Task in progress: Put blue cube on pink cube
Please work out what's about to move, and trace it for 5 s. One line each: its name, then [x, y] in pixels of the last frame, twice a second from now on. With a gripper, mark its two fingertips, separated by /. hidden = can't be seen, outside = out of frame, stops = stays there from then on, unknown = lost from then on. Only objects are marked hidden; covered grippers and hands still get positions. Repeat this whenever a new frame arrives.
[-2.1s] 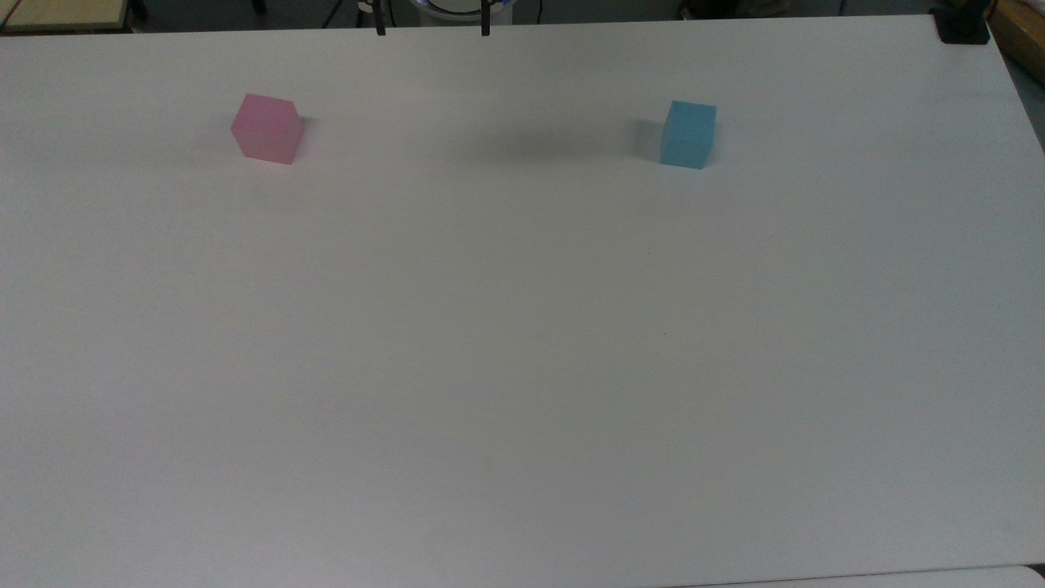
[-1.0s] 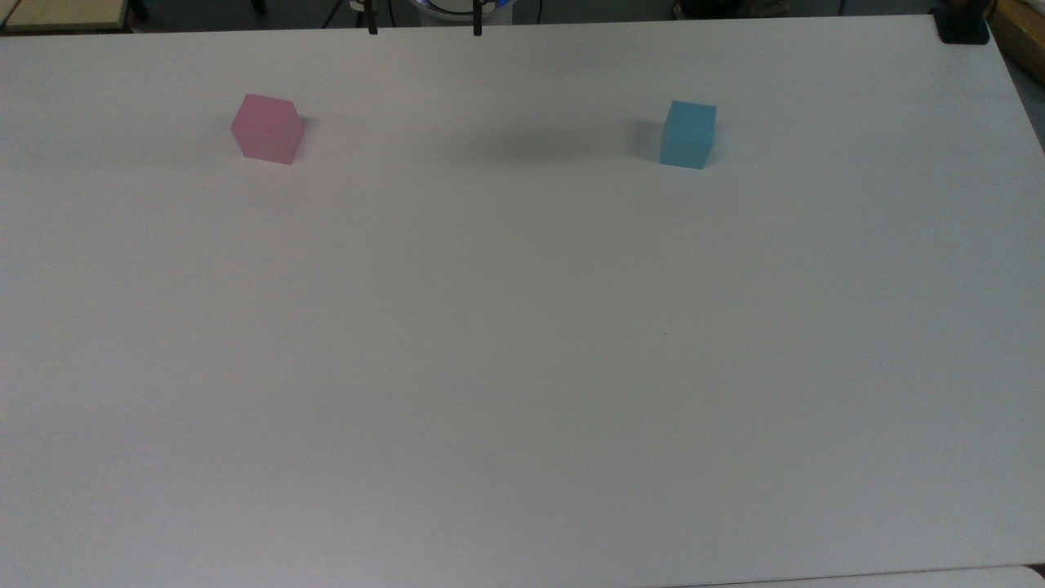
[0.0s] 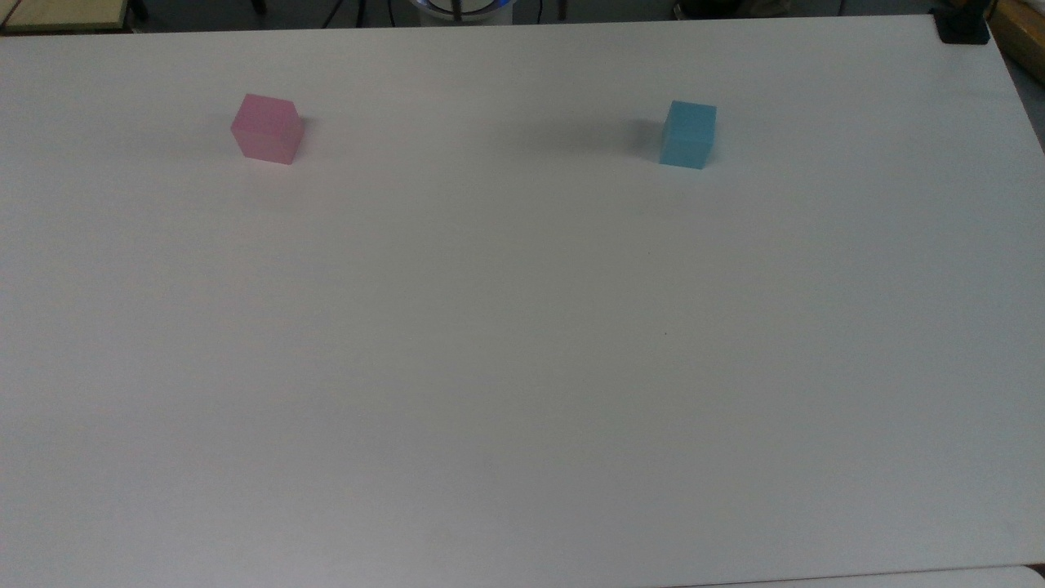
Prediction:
blue cube: [687, 134] [687, 134] [687, 134] [687, 134] [687, 134] [687, 134] [687, 134] [689, 136] [690, 140] [691, 116] [700, 49]
gripper: [448, 36]/[542, 36] outside outside [672, 74]/[743, 80] [652, 116]/[717, 127] [665, 112]/[727, 123] [662, 119]/[724, 129] [666, 132]/[710, 140] [669, 136]/[709, 142] [661, 125]/[704, 132] [678, 50]/[729, 56]

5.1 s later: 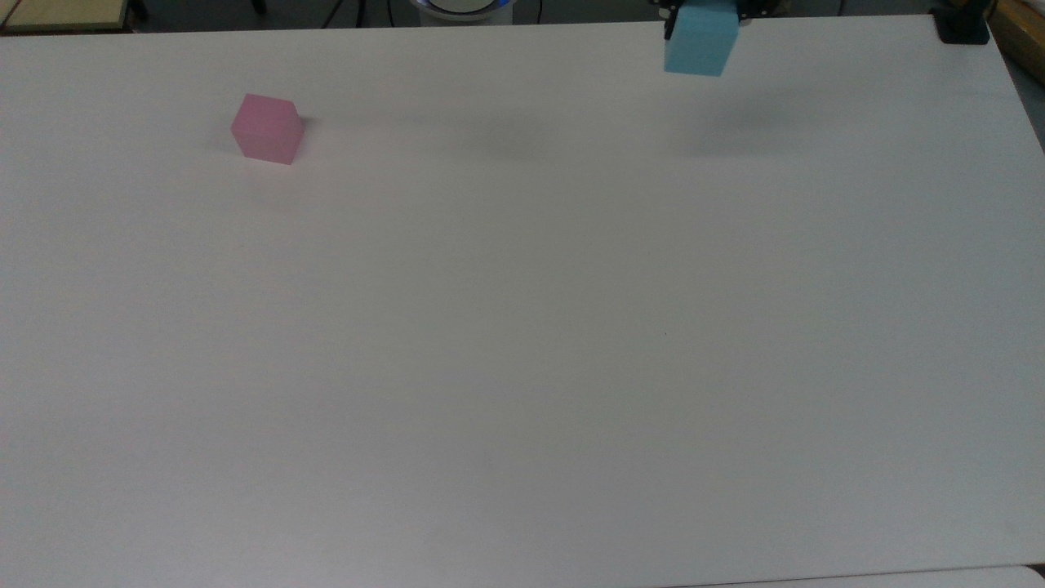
blue cube: [702, 36] [519, 40] [338, 28] [252, 17] [235, 29] [237, 58] [246, 86] [246, 100] stops
gripper: [665, 46]/[717, 52] [485, 63]/[540, 72] [297, 35]/[351, 43] [227, 23]/[278, 33] [214, 33]/[262, 43] [218, 65]/[261, 76] [235, 85]/[277, 96] [232, 101]/[273, 112] [224, 99]/[266, 109] [231, 100]/[272, 109] [222, 94]/[281, 108]

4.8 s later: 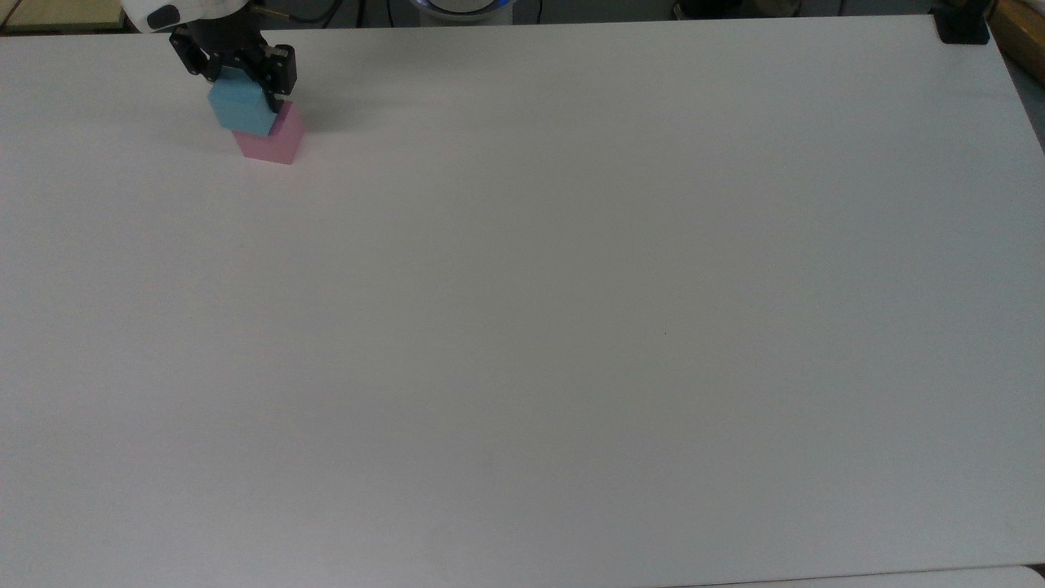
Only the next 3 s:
gripper: [230, 99]/[275, 109] [220, 92]/[285, 107] [214, 73]/[279, 88] [180, 19]/[254, 35] [247, 28]/[332, 43] [311, 37]/[401, 47] [350, 47]/[443, 52]

